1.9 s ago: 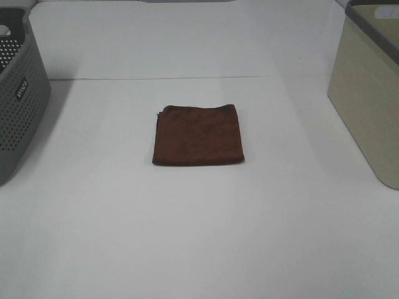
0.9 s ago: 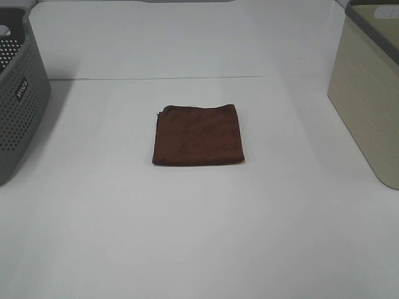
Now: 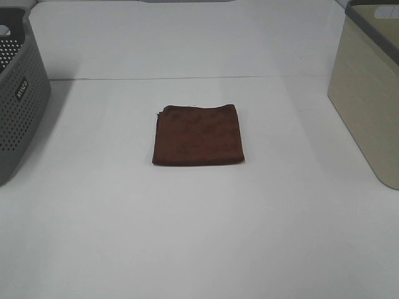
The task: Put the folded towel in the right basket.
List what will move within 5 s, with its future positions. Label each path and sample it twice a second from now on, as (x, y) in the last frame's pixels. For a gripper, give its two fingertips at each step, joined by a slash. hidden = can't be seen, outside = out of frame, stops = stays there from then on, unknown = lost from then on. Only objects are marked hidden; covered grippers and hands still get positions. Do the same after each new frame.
black robot gripper: outside outside outside outside outside outside (314, 33)/(357, 32) (236, 101)/(272, 103) (218, 124)/(253, 127) (217, 127)/(249, 137) (210, 127)/(240, 136)

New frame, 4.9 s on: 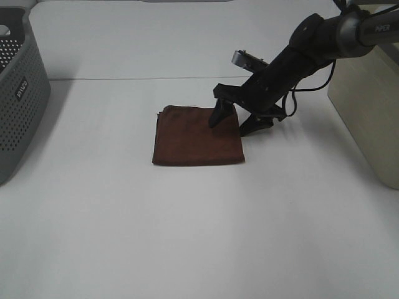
folded brown towel: (198, 136) (188, 137) (177, 139) (170, 139) (159, 139) (174, 131) (228, 106) (294, 68) (360, 25) (383, 23) hidden
black robot gripper: (211, 127)/(241, 136) (205, 128)/(237, 135) (199, 129)/(232, 135) (193, 136)/(220, 142) (188, 139)/(199, 144) (196, 119)/(198, 122) (235, 75)/(238, 78) (279, 50)/(283, 54) outside outside outside

